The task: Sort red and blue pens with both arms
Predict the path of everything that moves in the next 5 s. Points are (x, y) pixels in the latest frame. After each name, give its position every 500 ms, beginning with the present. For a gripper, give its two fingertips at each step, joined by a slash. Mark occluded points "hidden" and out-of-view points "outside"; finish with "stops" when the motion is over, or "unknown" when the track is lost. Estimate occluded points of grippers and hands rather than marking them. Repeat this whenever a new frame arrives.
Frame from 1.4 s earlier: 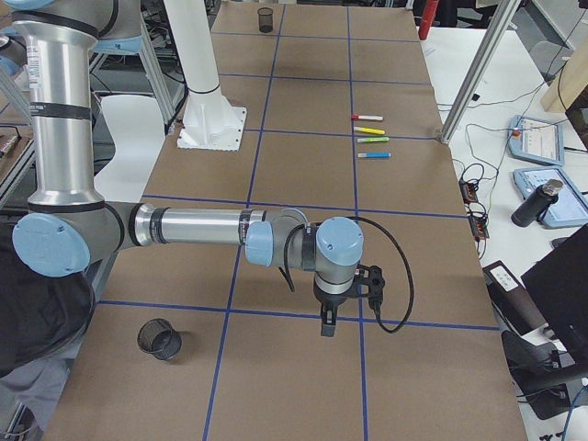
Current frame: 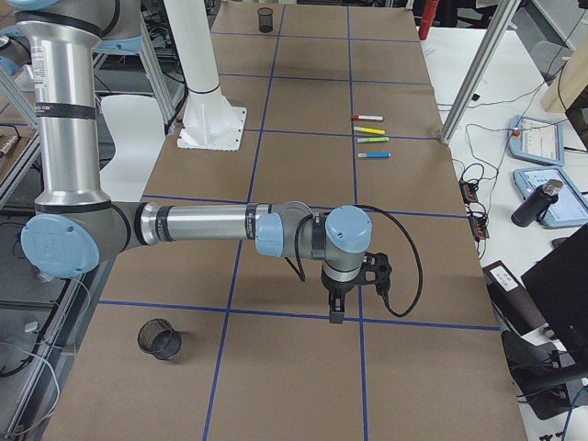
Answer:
robot's left gripper: outside/(336, 2) outside/(338, 1) outside/(344, 3) (361, 7)/(360, 15) (364, 47)/(363, 56) (364, 85)/(365, 96) (364, 100)/(365, 111) (363, 107)/(363, 117) (359, 112)/(359, 120) (358, 115)/(358, 122) (357, 117)/(357, 122)
robot's right gripper: (334, 283)/(334, 316) (335, 282)/(335, 315) (332, 276)/(331, 309) (343, 259)/(346, 291) (358, 233)/(365, 262) (369, 195)/(375, 220) (370, 174)/(375, 196) (370, 165)/(374, 186) stops

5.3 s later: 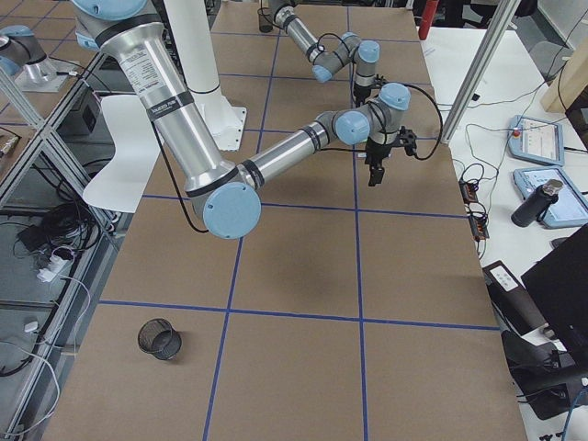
robot's left gripper: (357, 117)/(357, 123) (356, 118)/(357, 123) (356, 119)/(356, 122) (360, 115)/(360, 117) (369, 91)/(370, 94) (373, 71)/(374, 73) (371, 62)/(372, 64) stops
robot's right gripper: (368, 165)/(371, 185) (367, 166)/(371, 186) (367, 166)/(371, 186) (368, 165)/(372, 185) (384, 159)/(388, 178) (386, 147)/(391, 164) (374, 147)/(378, 162) (368, 148)/(371, 162) (364, 148)/(366, 161) (363, 150)/(365, 161) (363, 153)/(364, 161)

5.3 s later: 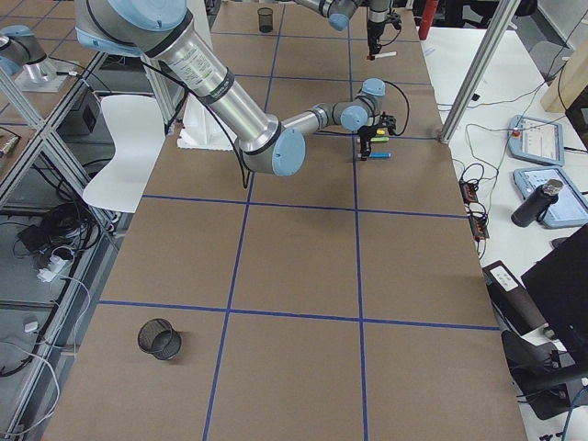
blue pen: (374, 155) (376, 156) (382, 156) (387, 163) (388, 194) (379, 227) (370, 251) (360, 267) (350, 281) (338, 290) (326, 299)
white pen with red cap: (382, 55) (382, 54) (378, 46) (373, 35) (365, 17) hidden hidden hidden hidden hidden hidden
robot's left gripper: (370, 61)/(371, 62) (370, 61)/(371, 63) (370, 58)/(371, 60) (362, 40)/(362, 42) (350, 15)/(350, 17) outside outside outside outside outside outside
robot's right gripper: (363, 154)/(364, 161) (363, 156)/(364, 159) (370, 150)/(371, 153) (373, 163)/(374, 166) (375, 200)/(377, 203) (362, 232)/(365, 234) (356, 259)/(359, 262) (344, 272)/(346, 276) (332, 279)/(334, 284) (314, 292)/(314, 298) (305, 300)/(305, 305)

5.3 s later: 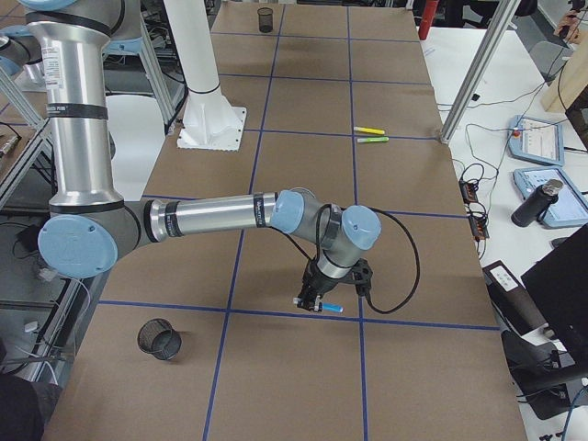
blue pen: (318, 305) (317, 305) (317, 306) (316, 306) (316, 306) (315, 307) (314, 307) (302, 313) (288, 319) (257, 328) hidden
robot's left gripper: outside (260, 1)/(263, 1) (261, 1)/(264, 2) (264, 2)/(267, 2) (266, 2)/(269, 3) (265, 2)/(270, 3) outside/(275, 2) outside outside outside outside
robot's right gripper: (300, 300)/(301, 306) (299, 299)/(299, 304) (299, 299)/(299, 305) (299, 300)/(299, 306) (298, 301)/(298, 307) (298, 302)/(298, 307) (297, 302)/(297, 308) (288, 306)/(288, 312) (270, 310)/(268, 316) (234, 317)/(232, 323) (191, 324)/(188, 330)

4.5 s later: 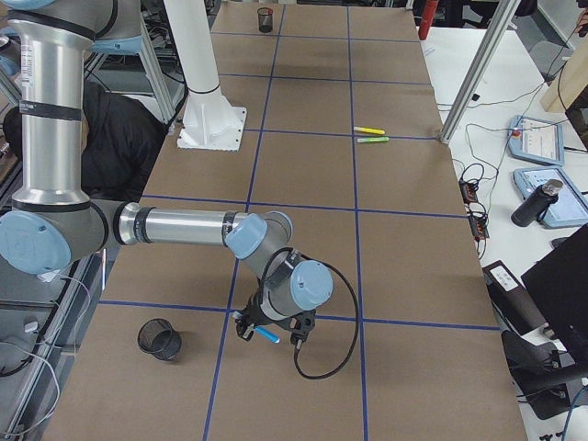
blue pen: (256, 328) hidden hidden hidden hidden hidden hidden (156, 341) stops
robot's right gripper: (233, 317)/(230, 323) (190, 324)/(187, 330) (164, 320)/(161, 326) (144, 305)/(140, 311) (125, 303)/(121, 308) (126, 302)/(117, 312) (148, 299)/(124, 330) (194, 311)/(170, 343) (251, 322)/(235, 358) (303, 292)/(293, 327) (339, 257)/(333, 288)

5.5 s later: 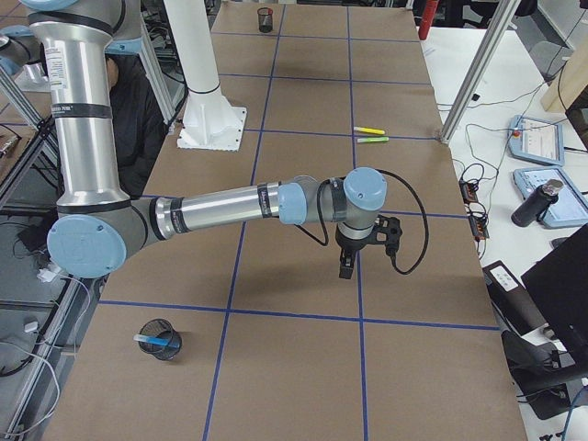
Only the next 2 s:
robot's right gripper: (348, 243)/(345, 273) (352, 242)/(349, 272) (347, 248)/(344, 277) (332, 265)/(330, 296) (327, 273)/(325, 305)

